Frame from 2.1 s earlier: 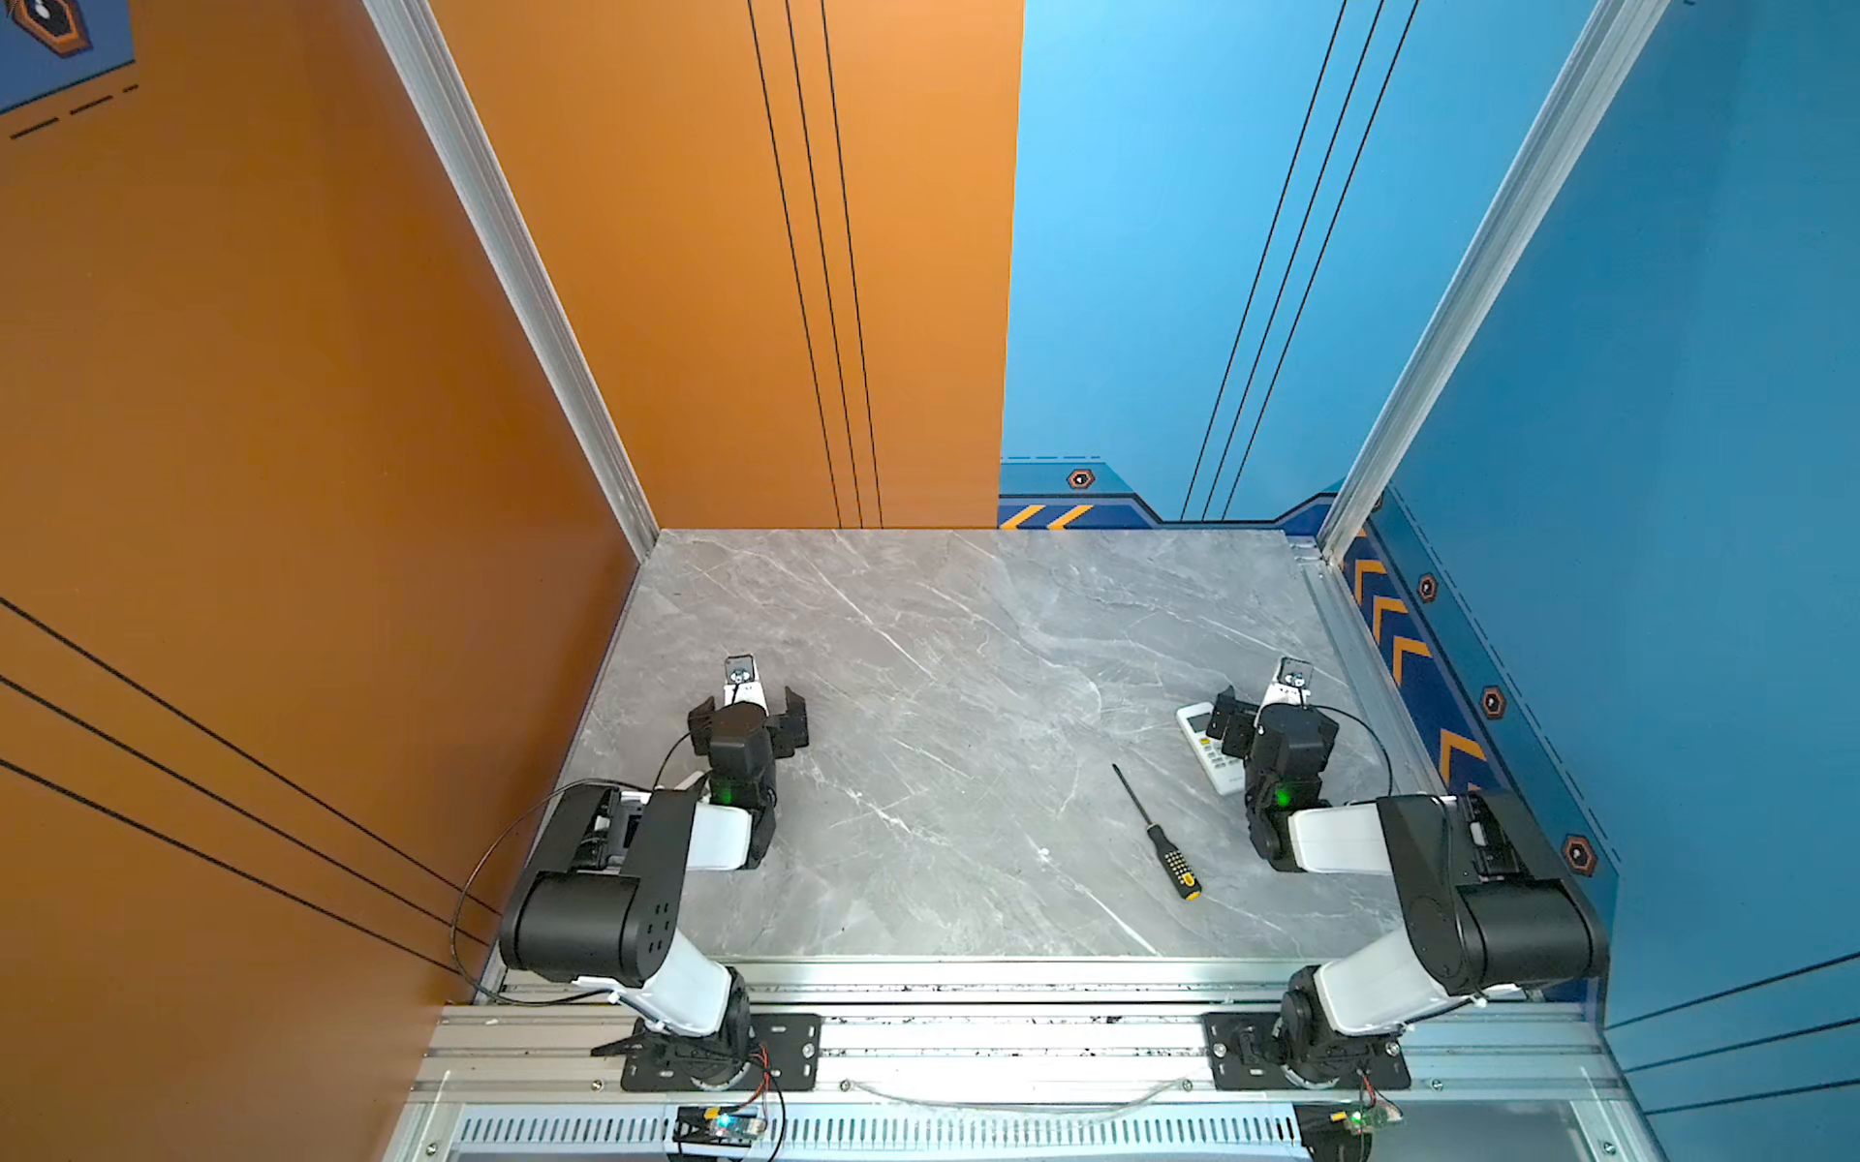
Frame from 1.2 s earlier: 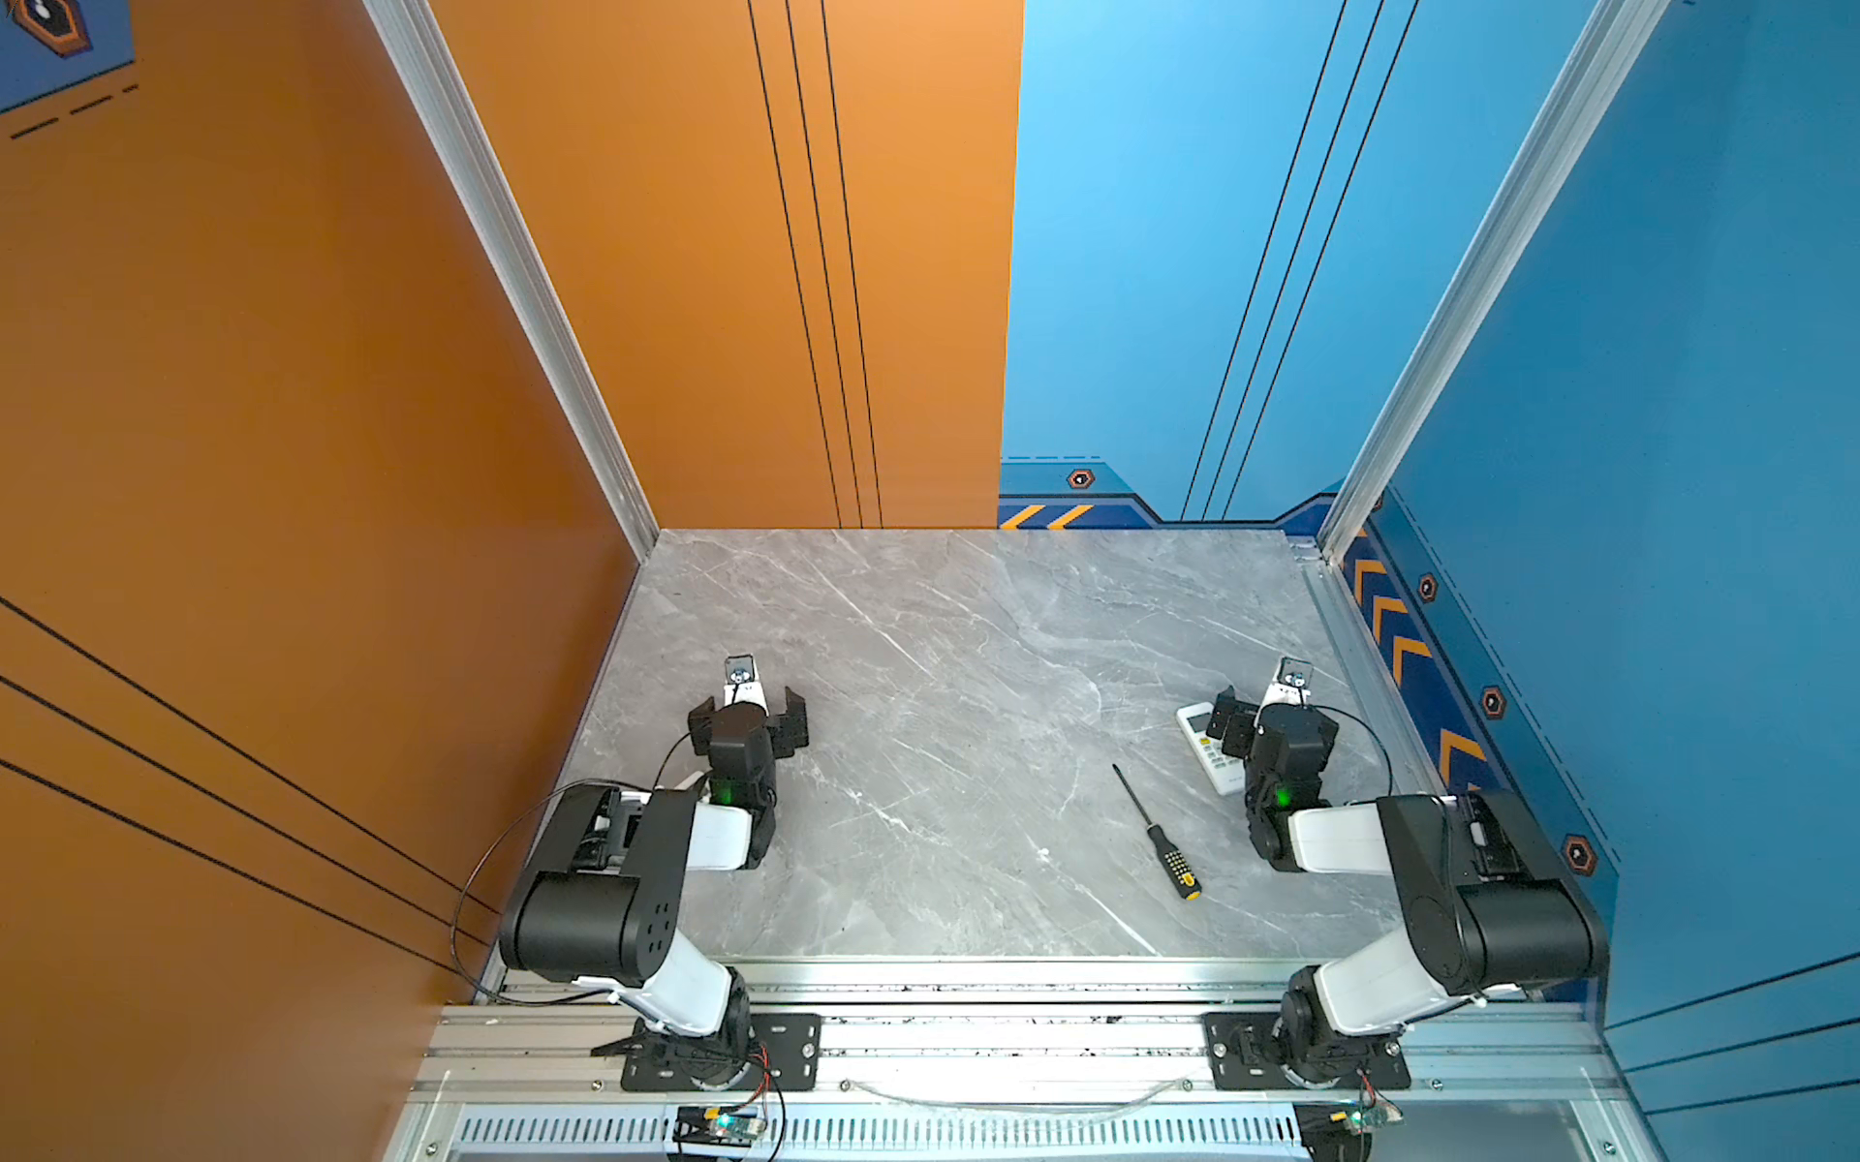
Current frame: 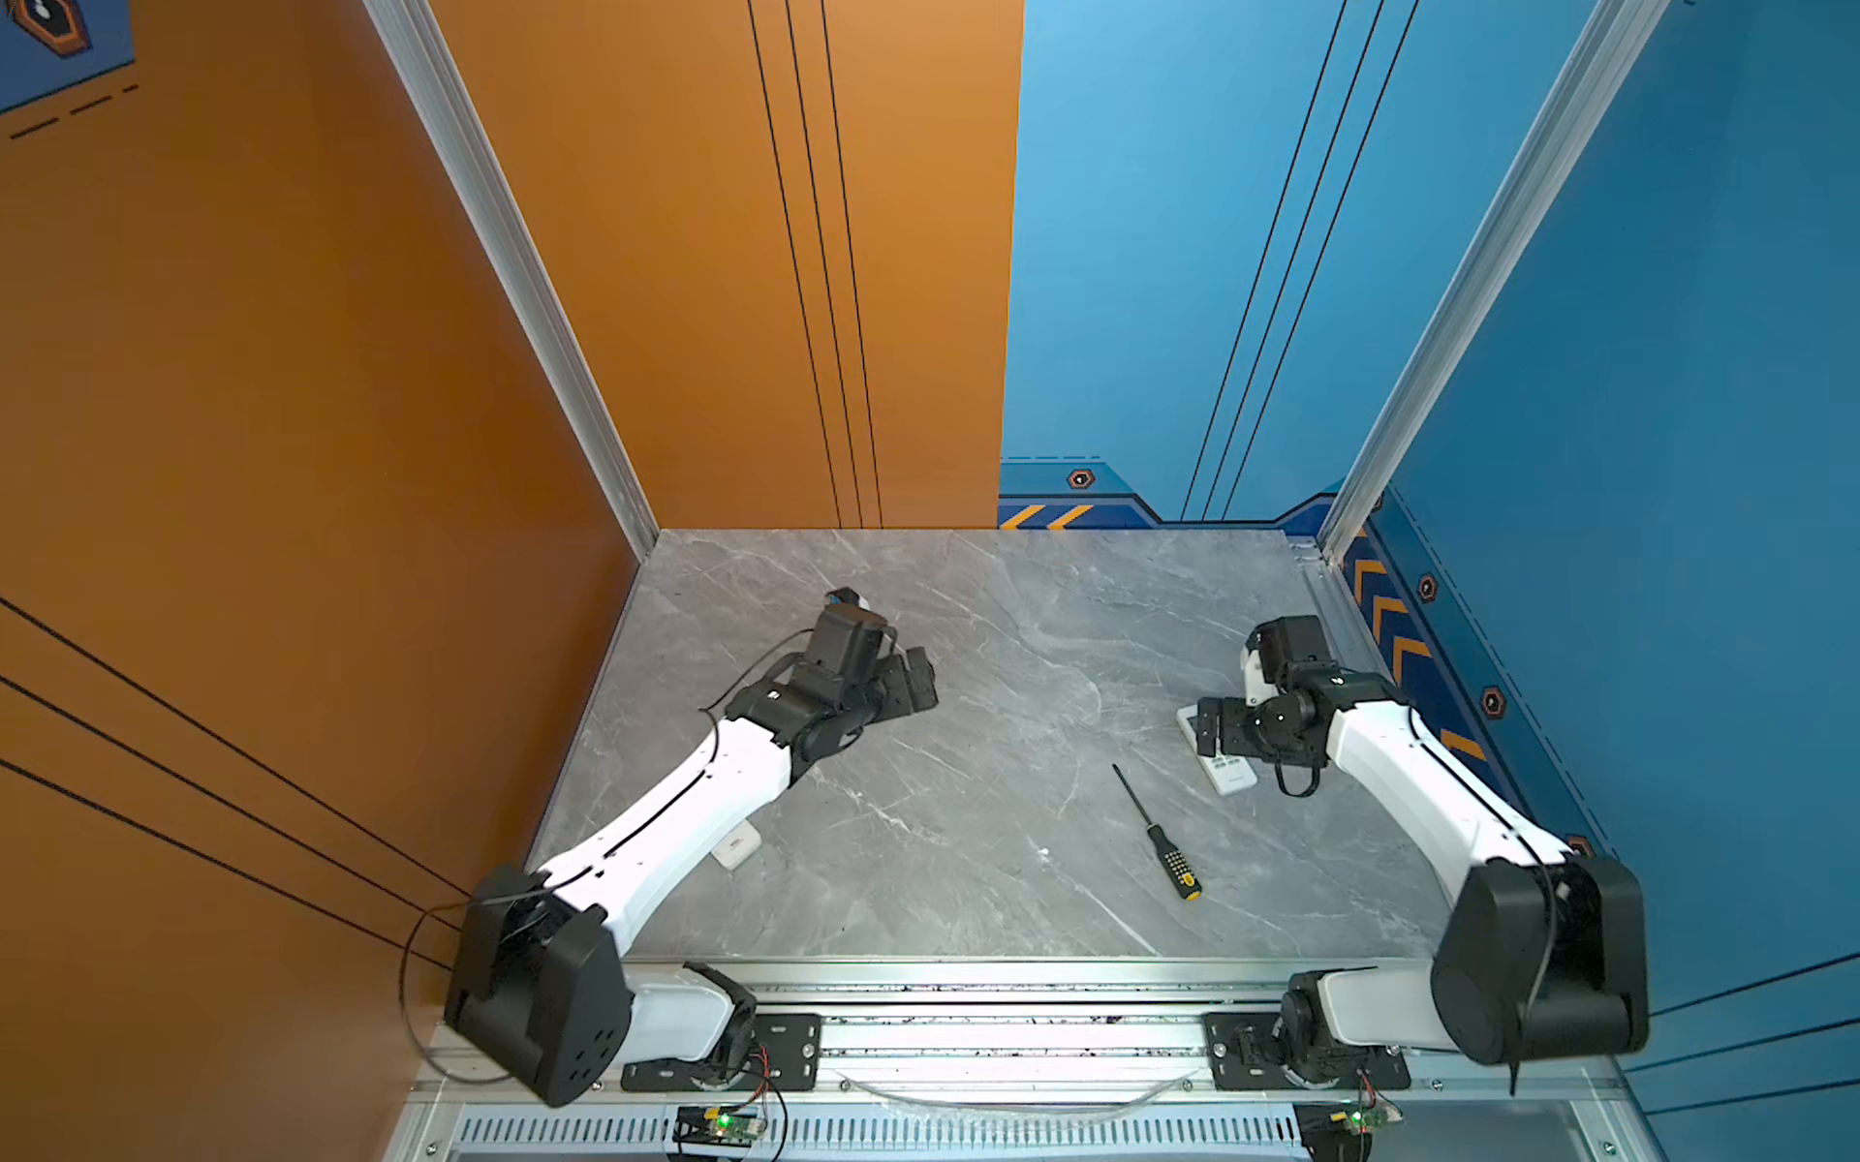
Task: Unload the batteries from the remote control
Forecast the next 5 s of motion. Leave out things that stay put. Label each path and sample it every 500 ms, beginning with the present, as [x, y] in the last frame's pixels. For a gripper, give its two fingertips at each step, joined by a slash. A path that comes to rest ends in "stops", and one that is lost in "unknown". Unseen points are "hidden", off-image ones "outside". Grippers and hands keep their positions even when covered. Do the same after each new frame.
white remote control: [1215, 747] [1215, 747] [1217, 743] [1165, 713] [1090, 679] [1061, 684] [1037, 659] [1033, 611] [1041, 594] [1070, 602] [1026, 659]
robot's left gripper: [860, 687]/[929, 669] [923, 719]/[990, 699] [946, 710]/[1011, 687] [961, 687]/[1018, 649] [1016, 663]/[1054, 620] [1051, 662]/[1062, 650] [1012, 620]/[1017, 613] [1019, 577]/[1022, 571] [1028, 564]/[1029, 552] [952, 583]/[969, 521] [1000, 671]/[1022, 602]
robot's right gripper: [1199, 734]/[1274, 742] [1189, 774]/[1255, 778] [1198, 772]/[1240, 773] [1163, 746]/[1201, 735] [1074, 728]/[1109, 708] [1052, 730]/[1086, 712] [1080, 664]/[1144, 663] [1043, 612]/[1058, 633] [1048, 601]/[1049, 604] [1083, 621]/[1094, 615] [1039, 676]/[1047, 666]

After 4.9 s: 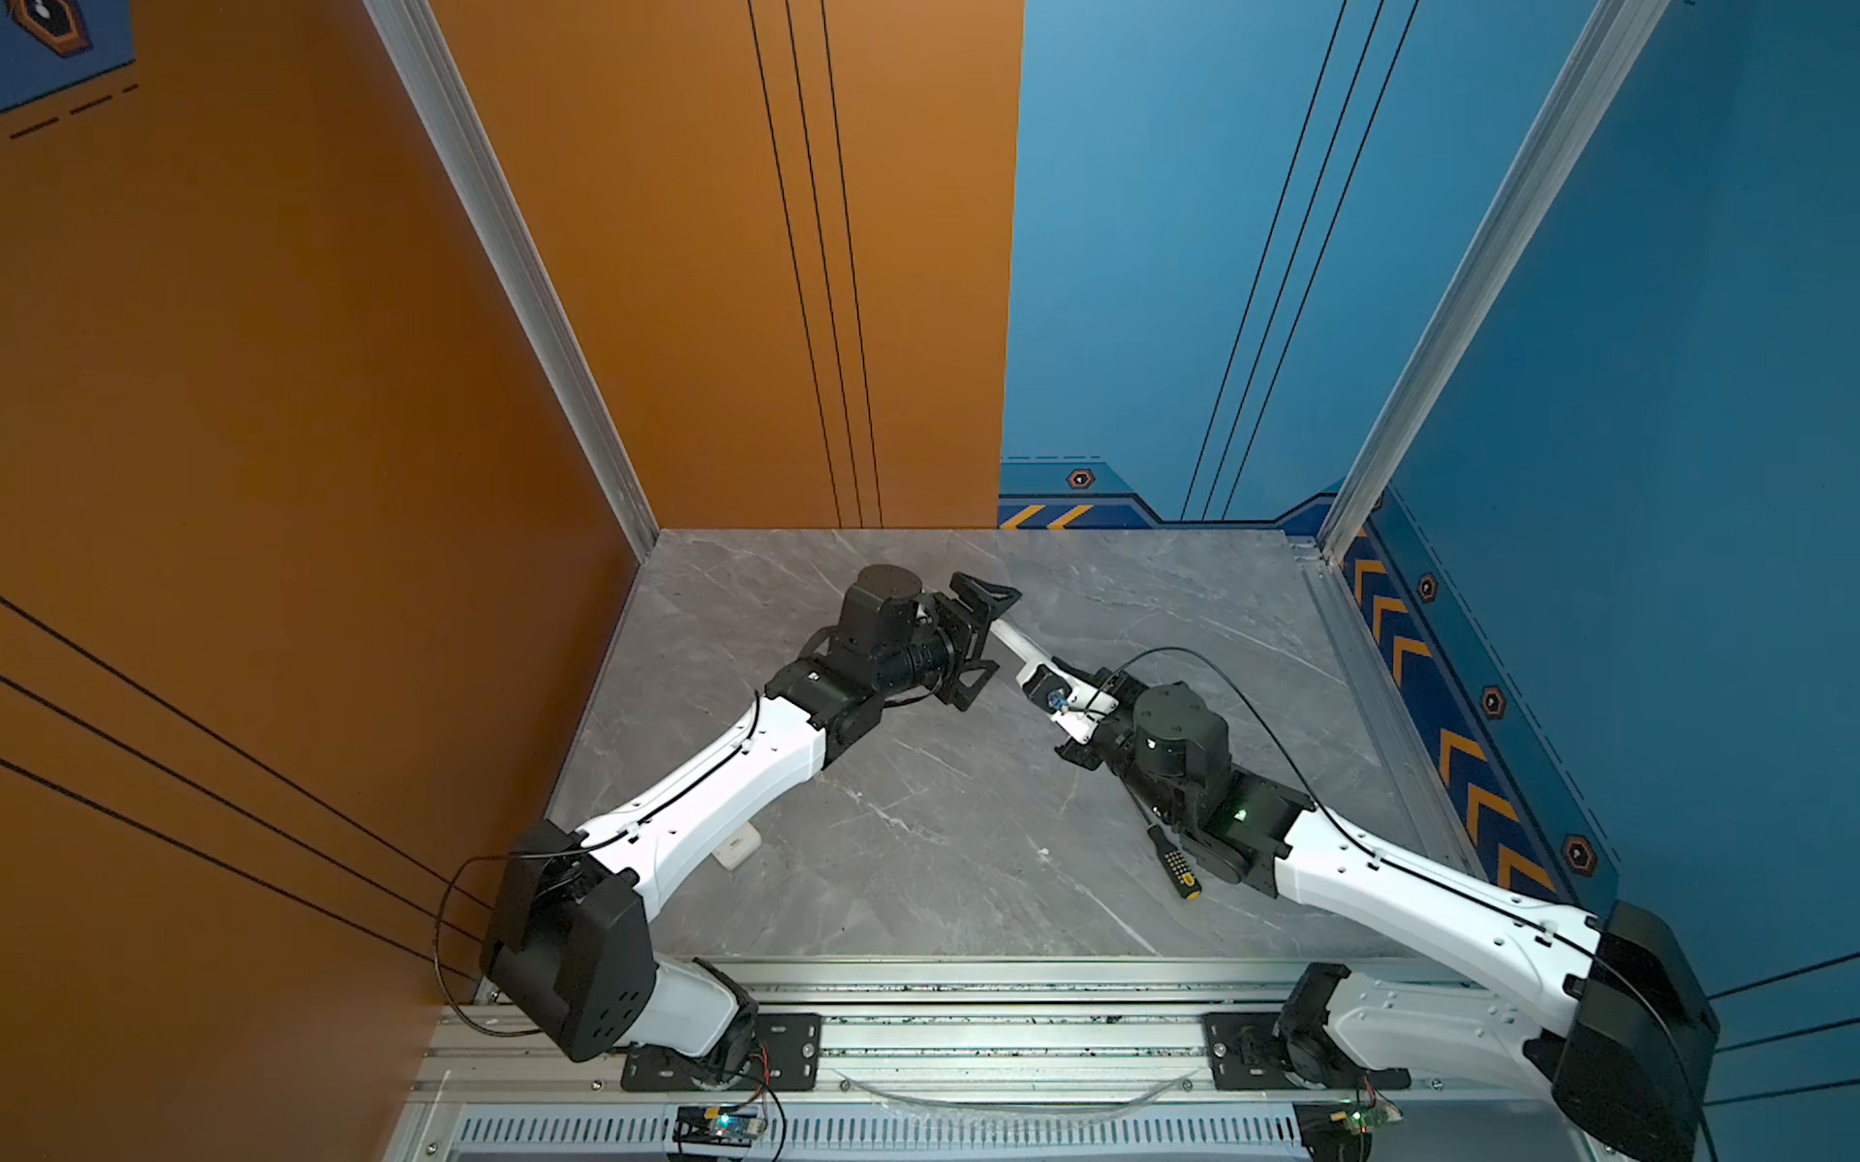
white remote control: [1026, 654] [1026, 683] [980, 677] [926, 689] [921, 680] [925, 681] [928, 684] [932, 689] [935, 700] stops
small white battery cover: hidden hidden [1013, 700] [953, 711] [950, 700] [954, 702] [957, 706] [961, 712] [961, 725] [956, 739] [955, 744]
robot's left gripper: [997, 662]/[1018, 594] [1017, 650]/[1019, 641] [943, 623]/[945, 613] [894, 658]/[897, 651] [897, 640]/[899, 634] [900, 638]/[902, 632] [899, 638]/[901, 633] [907, 649]/[910, 643] [912, 656]/[916, 650] stops
robot's right gripper: [1046, 673]/[1053, 663] [1041, 696]/[1047, 684] [1016, 724]/[1079, 656] [993, 674]/[1024, 701] [956, 685]/[971, 710] [953, 690]/[963, 707] [953, 693]/[962, 708] [961, 708]/[972, 722] [967, 716]/[975, 726] [956, 715]/[974, 736] [941, 738]/[960, 759]

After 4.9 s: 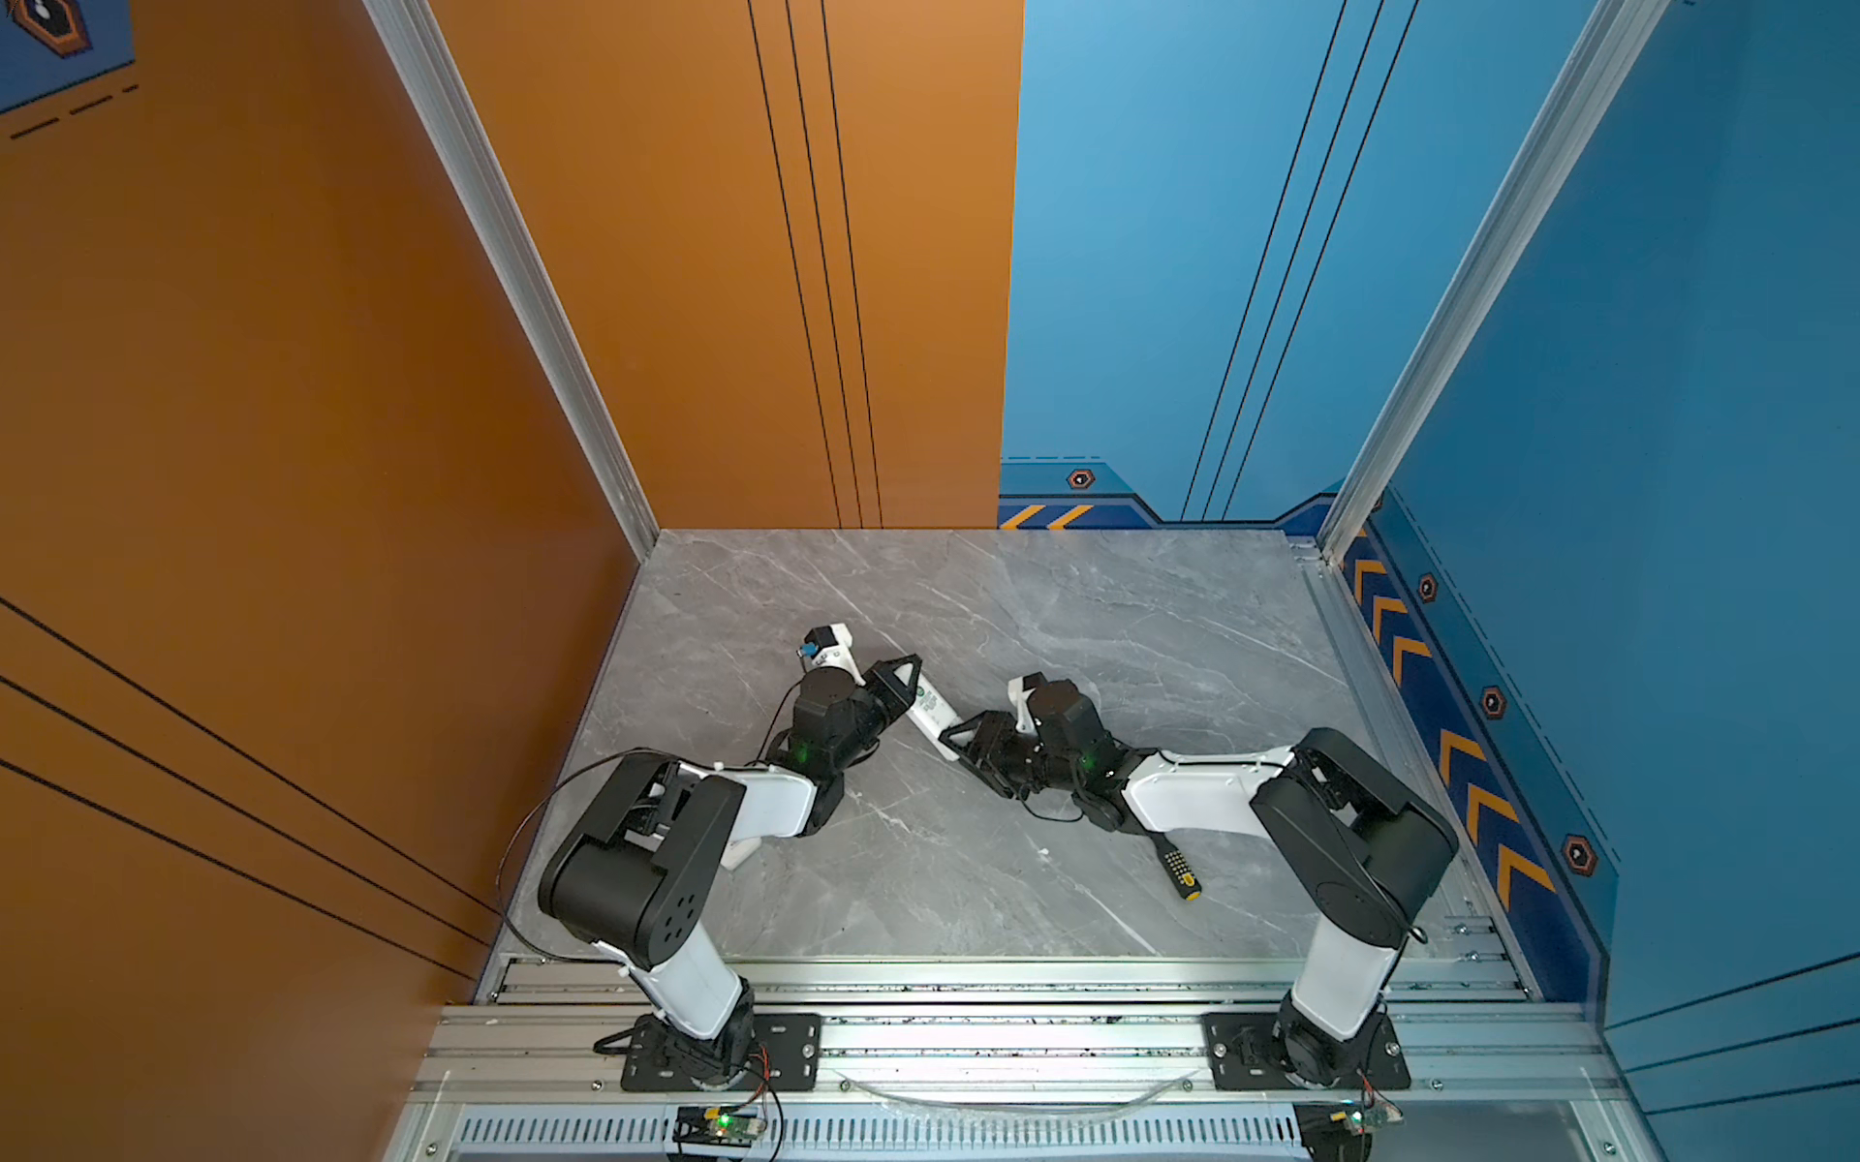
white remote control: [933, 715] [930, 715] [933, 706] [935, 710] [936, 719] [941, 719] [946, 713] [945, 710] [942, 710] [942, 735] [945, 766]
small white battery cover: [956, 744] [950, 744] [953, 735] [953, 740] [953, 749] [960, 748] [968, 740] [967, 738] [977, 742] [1022, 759] [1049, 770]
robot's left gripper: [914, 665]/[919, 660] [914, 667]/[920, 662] [921, 657]/[927, 653] [924, 656]/[931, 652] [926, 673]/[933, 669] [927, 670]/[934, 665] [928, 659]/[934, 654] [924, 659]/[930, 654] [926, 662]/[932, 657] [927, 673]/[933, 668] [919, 737]/[933, 721]
robot's right gripper: [941, 738]/[960, 759] [948, 739]/[961, 755] [959, 729]/[970, 743] [962, 728]/[973, 743] [963, 715]/[974, 730] [963, 736]/[982, 763] [959, 731]/[970, 753] [969, 736]/[974, 748] [969, 718]/[970, 722] [1018, 705]/[1041, 726] [1151, 799]/[1204, 823]

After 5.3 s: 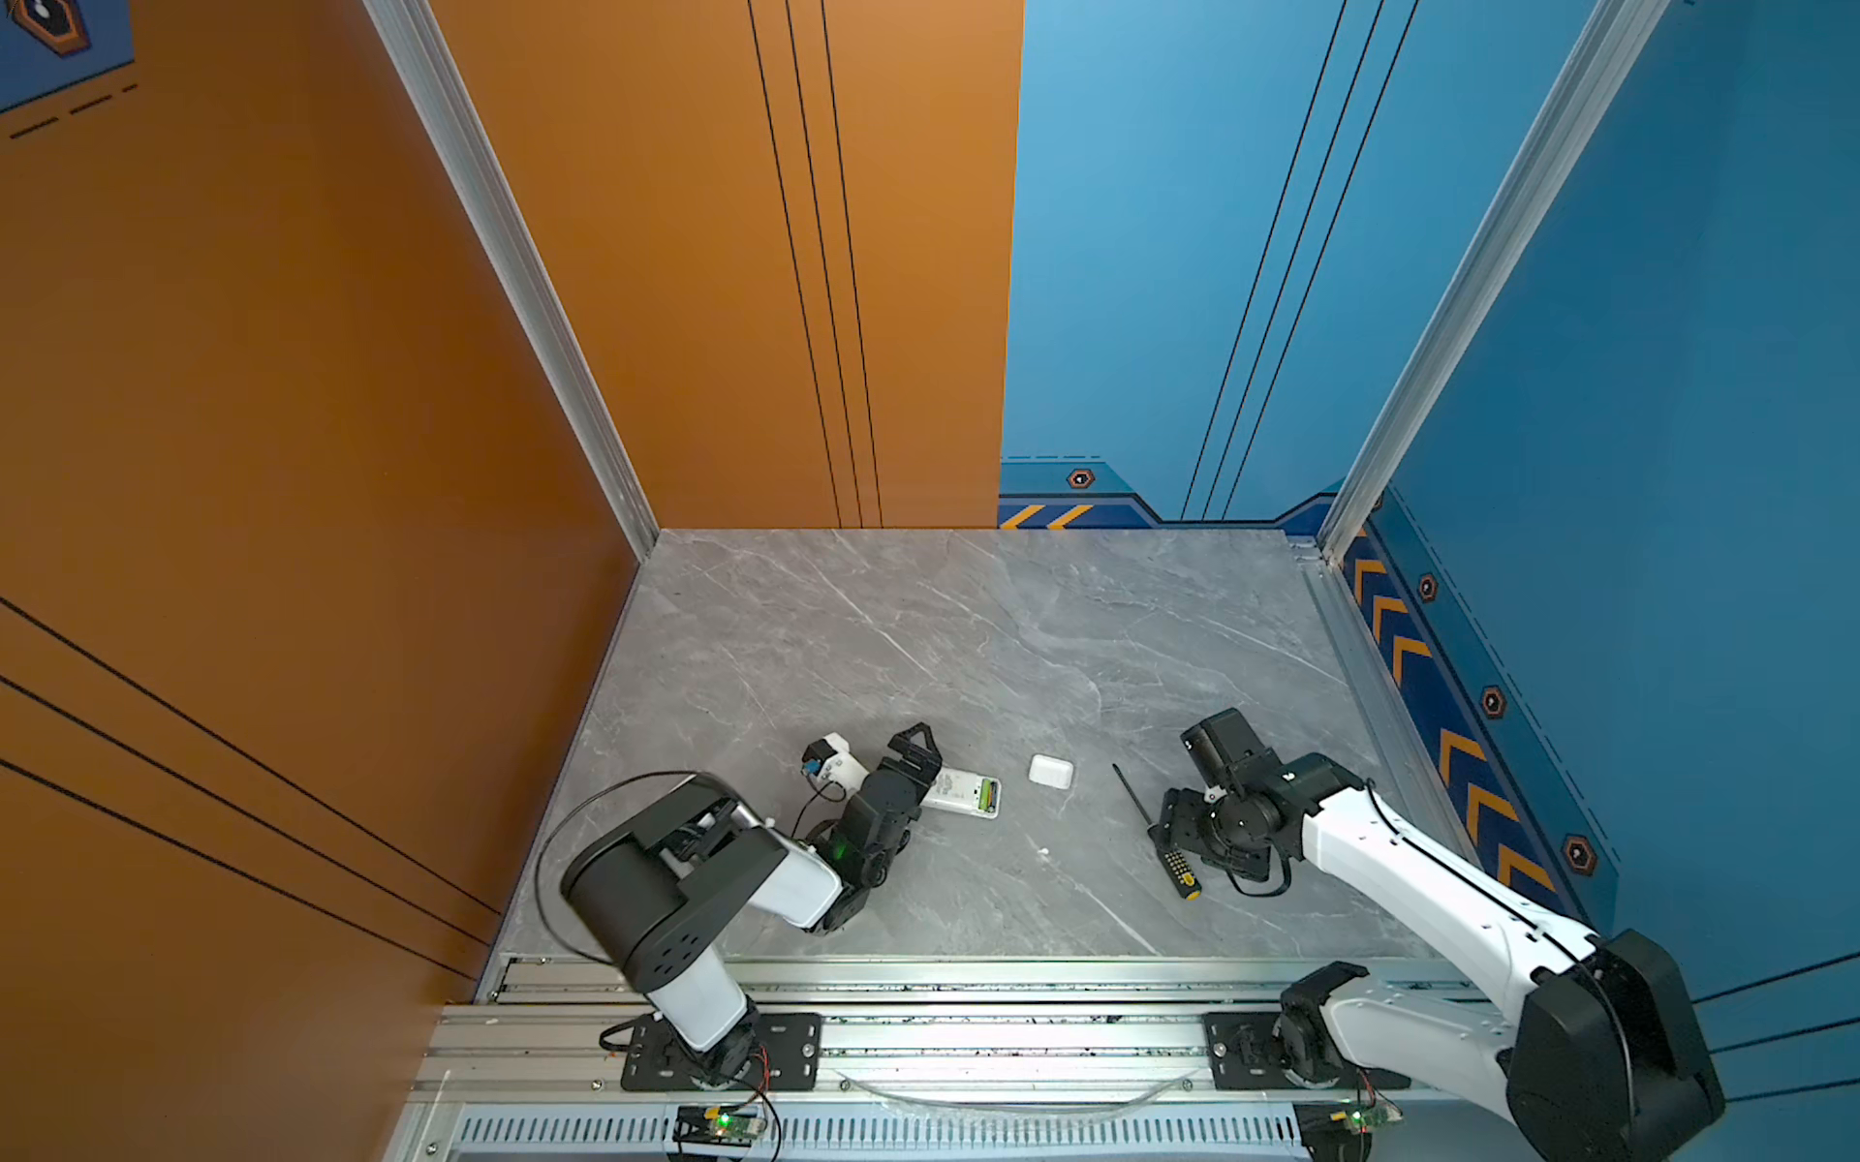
black and yellow screwdriver: [1157, 831] [1160, 831] [1113, 808] [1059, 781] [1043, 749] [1044, 704] [1042, 681] [1040, 677] [1037, 675] [1062, 688] [1128, 732]
robot's left gripper: [897, 775]/[925, 728] [862, 753]/[909, 694] [968, 726]/[997, 665] [993, 733]/[1010, 681] [1001, 728]/[1002, 726] [972, 670]/[971, 668] [984, 655]/[984, 653] [983, 652]/[983, 650] [980, 650]/[979, 648] [976, 673]/[955, 621] [830, 661]/[876, 615]
robot's right gripper: [1159, 837]/[1218, 857] [1155, 871]/[1168, 871] [1104, 803]/[1119, 797] [1061, 819]/[1074, 810] [1049, 814]/[1071, 796] [1065, 638]/[1121, 637] [1029, 681]/[1078, 659] [1025, 692]/[1061, 675] [1024, 684]/[1039, 678] [1040, 690]/[1053, 686] [1110, 745]/[1129, 745]

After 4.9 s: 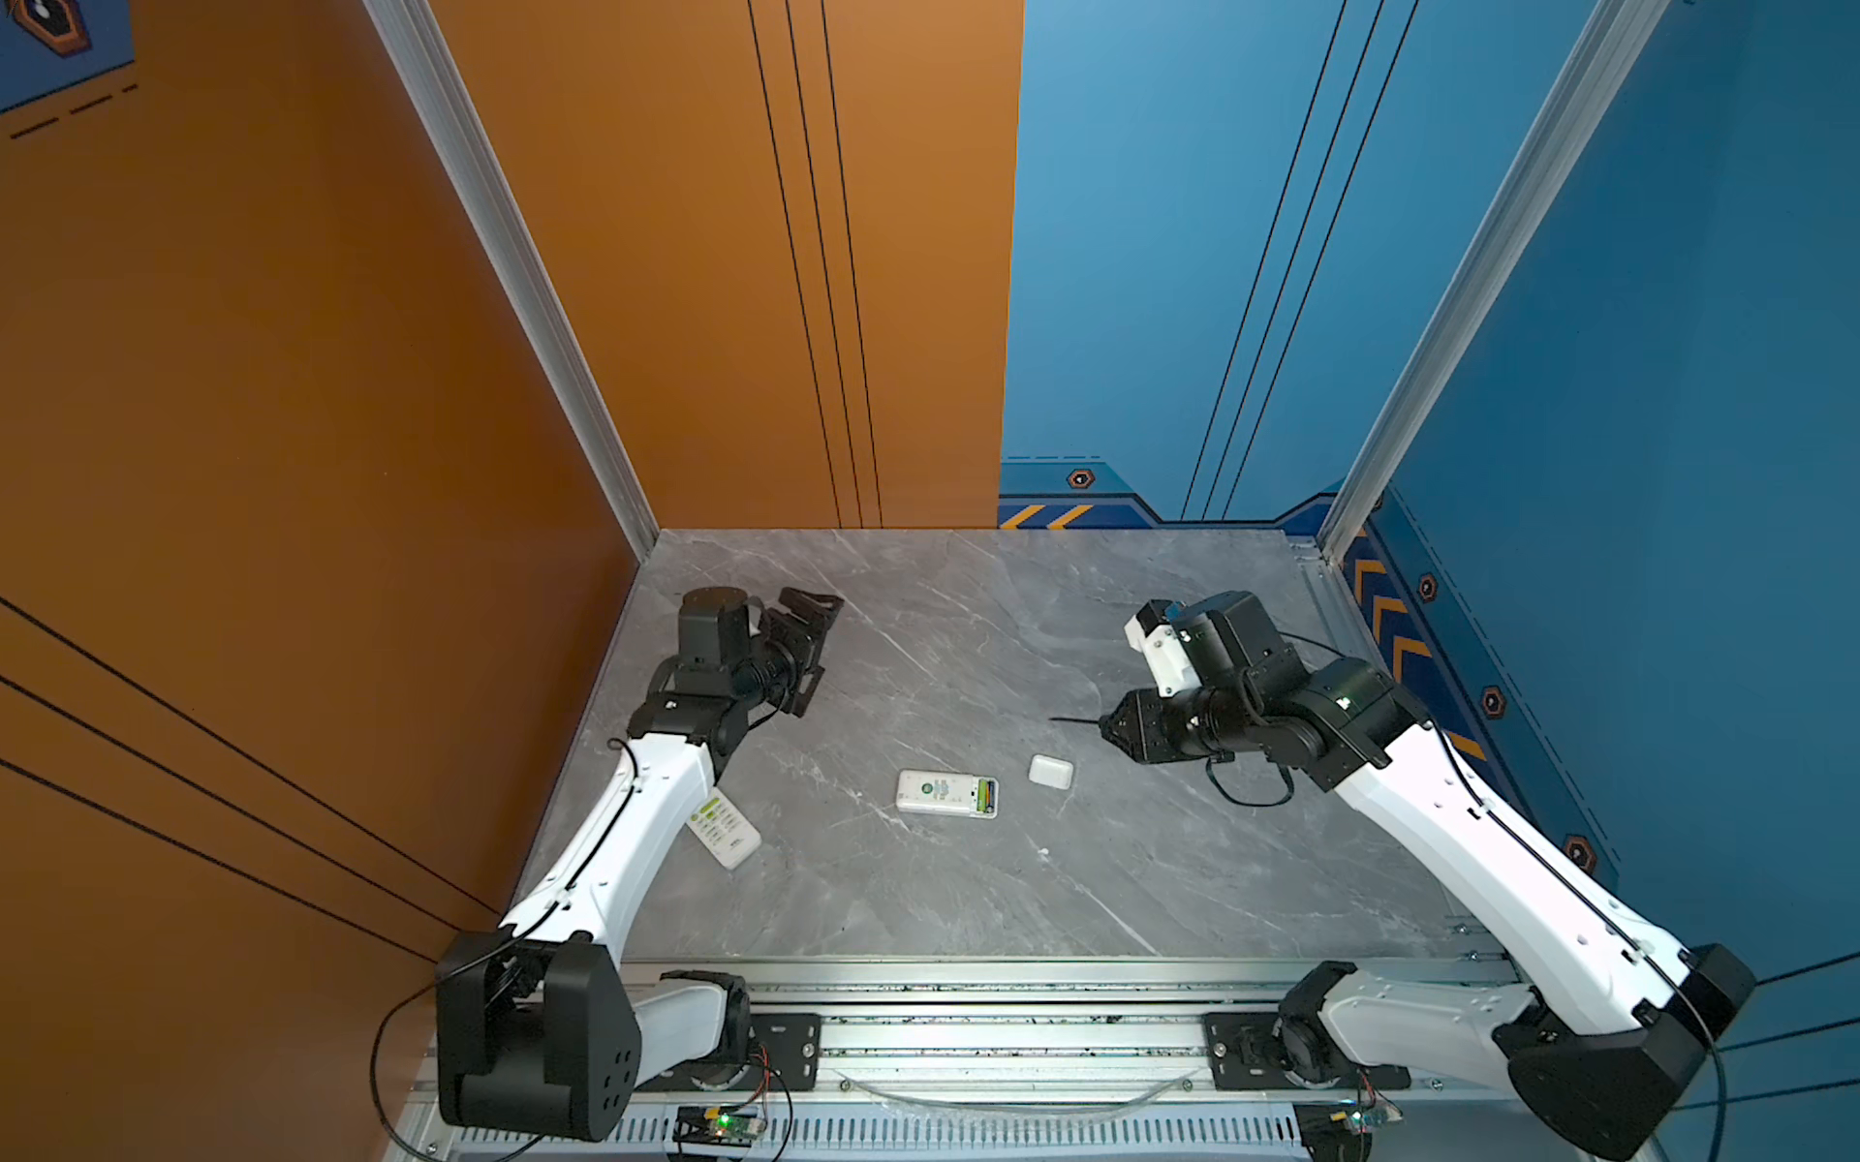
black and yellow screwdriver: [1125, 723] [1142, 767] [1110, 813] [1103, 814] [1087, 813] [1075, 799] [1074, 799] [1067, 799] hidden hidden hidden
robot's left gripper: [823, 667]/[841, 603] [886, 758]/[926, 817] [895, 760]/[914, 826] [911, 769]/[919, 805] [929, 783]/[938, 819] [895, 750]/[923, 811] [922, 763]/[940, 818] [940, 788]/[950, 825] stops
robot's right gripper: [1105, 731]/[1123, 729] [1112, 773]/[1131, 777] [1078, 821]/[1098, 823] [1068, 824]/[1088, 826] [1040, 823]/[1060, 825] [1037, 805]/[1057, 807] stops

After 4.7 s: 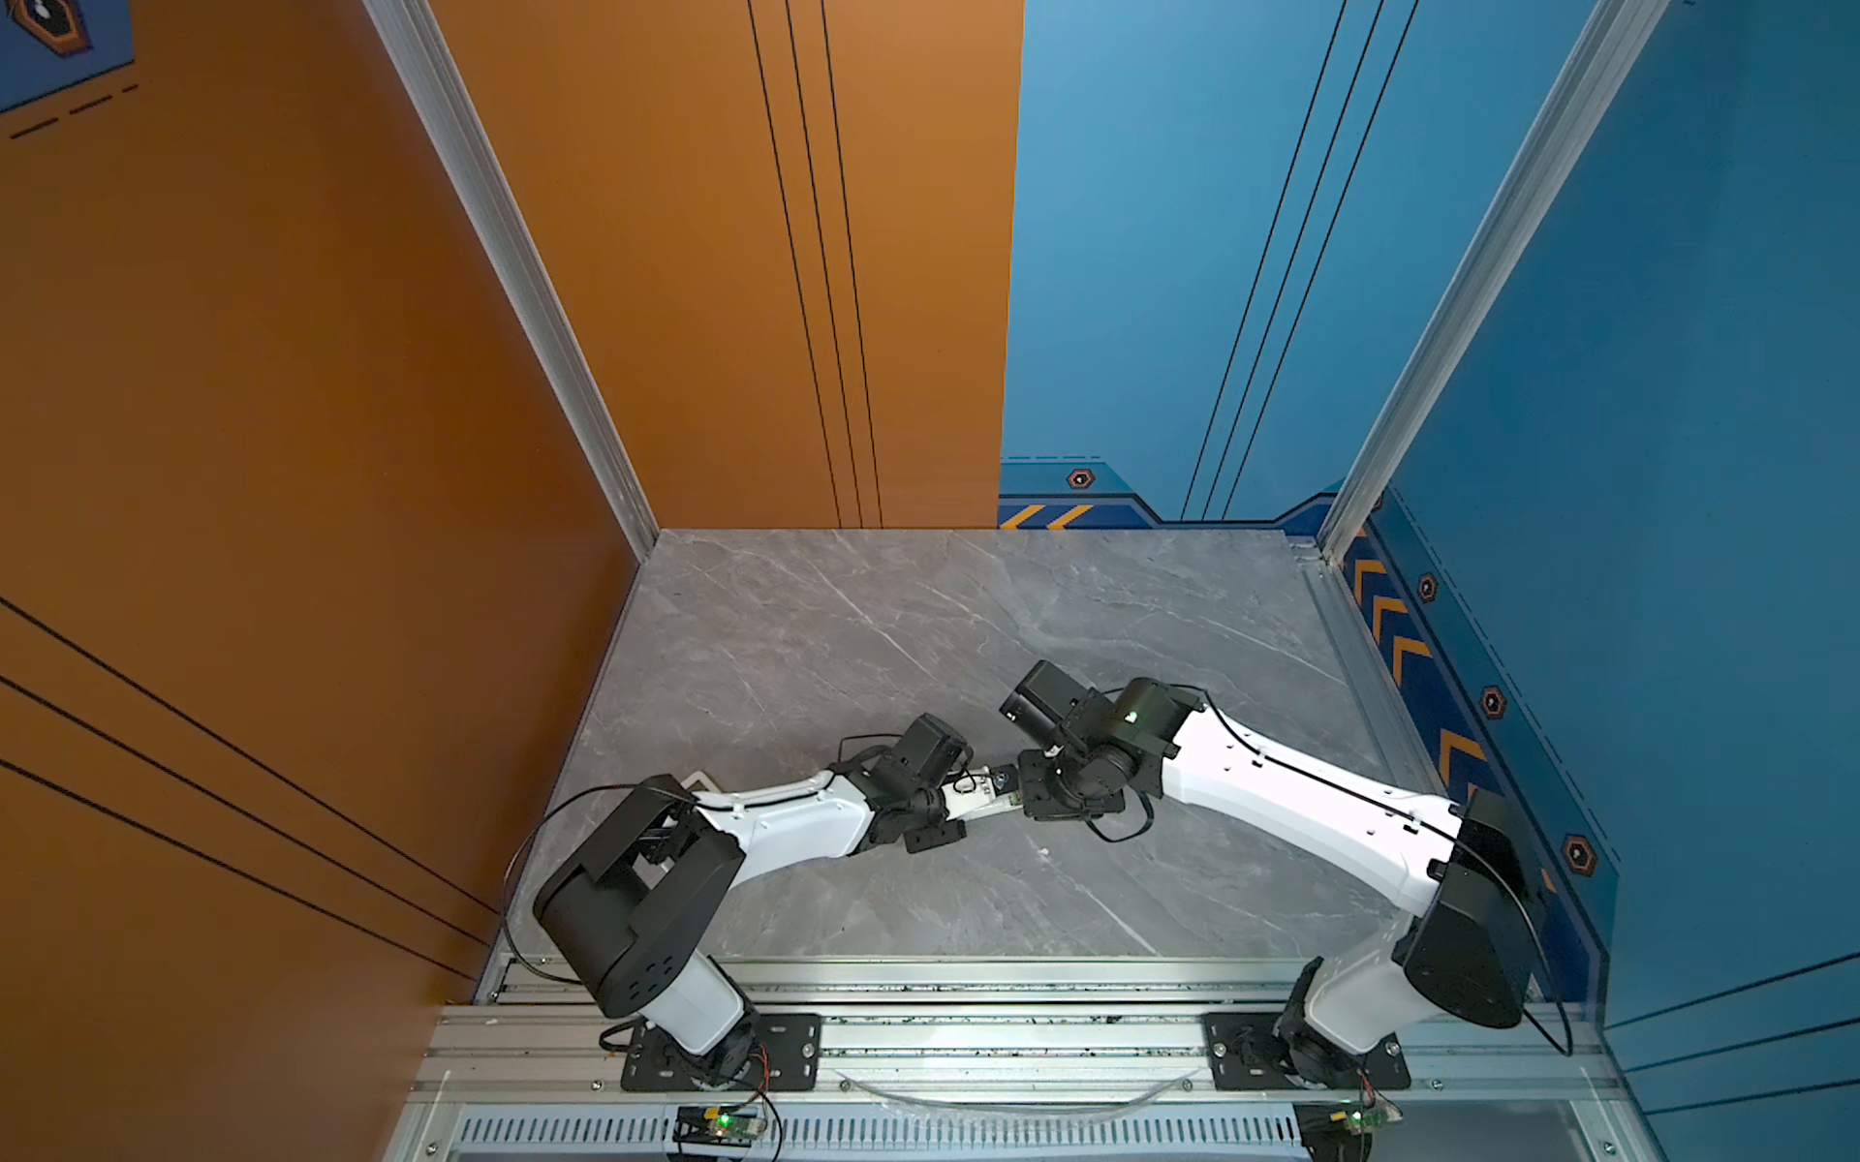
black and yellow screwdriver: hidden hidden hidden hidden [1032, 831] [1032, 829] [1032, 827] [1032, 825] [1055, 813] [1078, 813] [1067, 790]
robot's right gripper: [1033, 803]/[1053, 802] [1031, 803]/[1051, 802] [1031, 801]/[1051, 800] [1027, 804]/[1047, 803] [1019, 835]/[1038, 833] [1011, 836]/[1030, 834] [1012, 825]/[1030, 822] [1014, 821]/[1032, 819] [1038, 811]/[1056, 810] [1061, 805]/[1079, 807] [1025, 783]/[1042, 786]

